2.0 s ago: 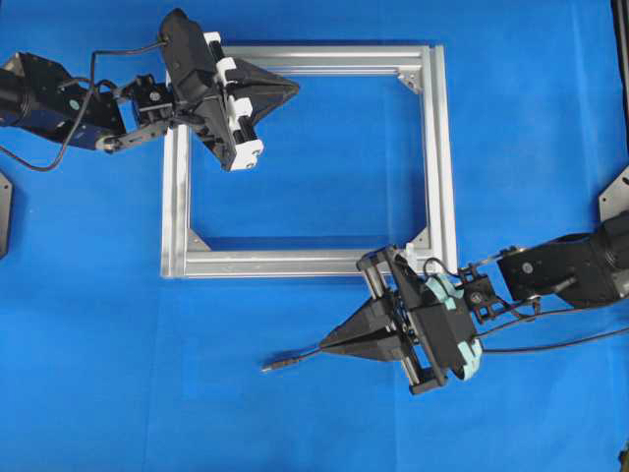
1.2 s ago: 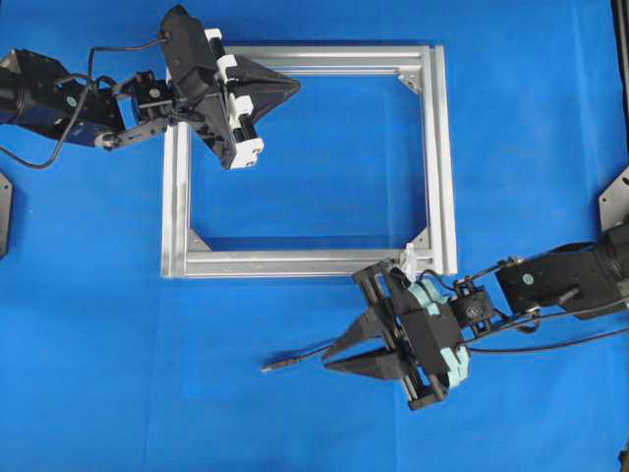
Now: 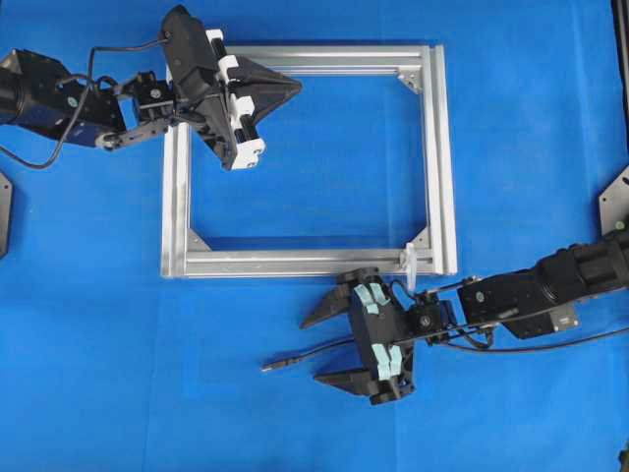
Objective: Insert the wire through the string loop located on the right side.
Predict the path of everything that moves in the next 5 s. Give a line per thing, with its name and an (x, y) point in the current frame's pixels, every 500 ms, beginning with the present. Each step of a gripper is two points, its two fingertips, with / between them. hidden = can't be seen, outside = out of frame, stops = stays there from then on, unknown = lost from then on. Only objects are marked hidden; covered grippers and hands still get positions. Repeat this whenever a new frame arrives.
black wire with plug: (444, 344) (444, 345) (443, 345) (443, 345) (443, 345) (445, 344) (455, 340) (488, 313) (520, 287) (532, 273) (530, 267)
robot's right gripper: (306, 381)/(296, 326) (301, 354)/(301, 353) (301, 356)/(301, 354) (305, 357)/(304, 356) (305, 357)/(305, 355) (305, 357)/(305, 355) (324, 354)/(324, 352) (428, 321)/(427, 320) (492, 301)/(491, 299) (473, 262)/(473, 260) (473, 262)/(472, 260)

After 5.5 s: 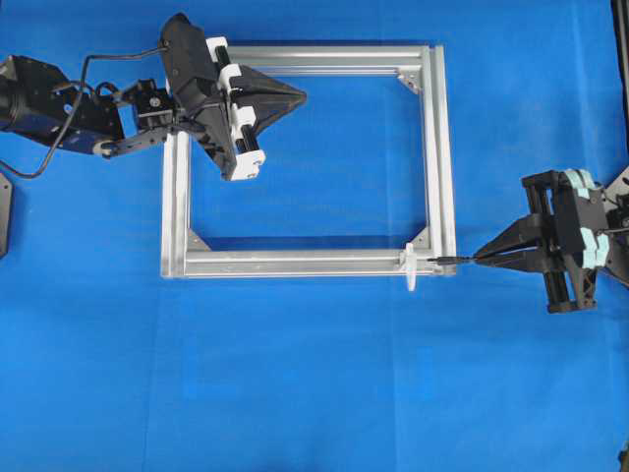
black wire with plug: (529, 261) (528, 261) (527, 261) (517, 263) (501, 268) stops
robot's left gripper: (299, 99)/(301, 103) (300, 100)/(301, 104) (300, 102)/(301, 106) (300, 102)/(301, 106) (300, 102)/(301, 106) (303, 117)/(305, 122) (301, 252)/(301, 257) (286, 320)/(285, 325) (340, 292)/(340, 297) (392, 282)/(392, 286) (390, 274)/(391, 289)
robot's right gripper: (473, 262)/(472, 260) (473, 262)/(472, 260) (471, 261)/(471, 260) (451, 264)/(451, 263) (405, 267)/(405, 266) stops

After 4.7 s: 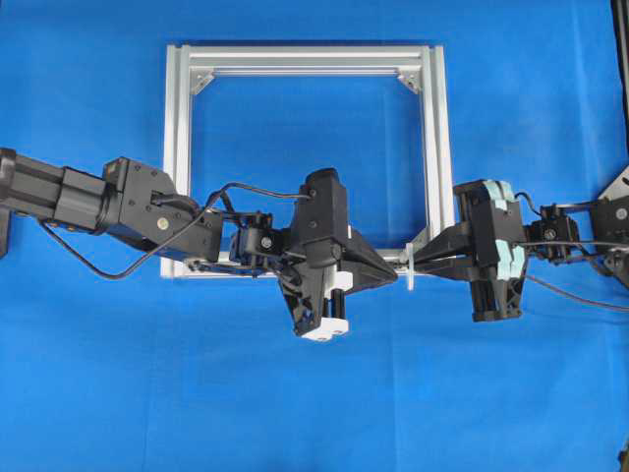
black wire with plug: (497, 269) (497, 269) (497, 269) (497, 269) (497, 269) (497, 269) (497, 270) (497, 272) (497, 272) (497, 273) (484, 274)
robot's left gripper: (390, 279)/(390, 283) (391, 255)/(393, 309) (391, 252)/(393, 312) (378, 256)/(381, 312) (379, 256)/(382, 311) (379, 256)/(382, 311) (379, 259)/(382, 311) (382, 275)/(382, 283) (383, 273)/(384, 282) (384, 273)/(384, 282) (389, 274)/(389, 283)
robot's right gripper: (404, 267)/(404, 266) (404, 267)/(404, 265) (404, 267)/(404, 265) (404, 267)/(404, 266) (404, 267)/(404, 266) (404, 267)/(404, 266) (403, 267)/(403, 266) (404, 267)/(404, 266) (404, 268)/(404, 266) (406, 269)/(405, 267) (409, 302)/(405, 238)

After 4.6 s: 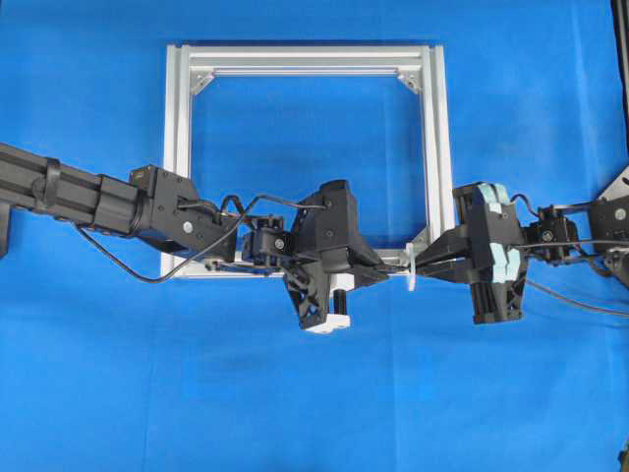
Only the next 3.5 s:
black wire with plug: (497, 273) (481, 274) (458, 277) (408, 284) (387, 277) (381, 274) (387, 272) (394, 269)
robot's left gripper: (383, 273)/(384, 282) (387, 274)/(387, 282) (310, 263)/(309, 271) (206, 251)/(205, 259) (154, 248)/(153, 257) (143, 251)/(142, 261) (145, 229)/(138, 284) (150, 207)/(141, 267)
robot's right gripper: (406, 270)/(406, 266) (411, 301)/(407, 239) (414, 300)/(410, 237) (414, 300)/(410, 237) (414, 300)/(410, 237) (414, 299)/(410, 236) (415, 299)/(411, 235) (430, 283)/(424, 215)

